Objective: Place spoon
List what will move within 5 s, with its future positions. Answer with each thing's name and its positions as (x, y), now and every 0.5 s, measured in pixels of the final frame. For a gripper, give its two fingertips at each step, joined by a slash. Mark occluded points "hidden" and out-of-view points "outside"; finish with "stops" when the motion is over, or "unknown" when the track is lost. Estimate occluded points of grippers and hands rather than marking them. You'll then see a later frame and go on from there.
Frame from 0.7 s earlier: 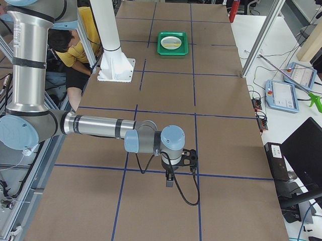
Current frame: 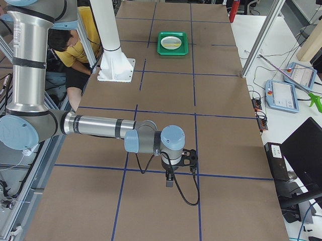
right gripper: outside (180, 13)/(180, 12) (177, 23)/(177, 22) (173, 40)/(173, 38) (172, 42)/(172, 41) (171, 44)/(171, 43) (171, 46)/(171, 45) (172, 47)/(172, 46) (172, 49)/(172, 48) (174, 48)/(174, 47) (176, 44)/(176, 42)

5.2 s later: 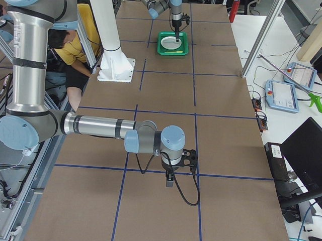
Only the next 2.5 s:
right gripper: (177, 42)/(177, 40) (184, 16)/(184, 15) outside outside outside outside

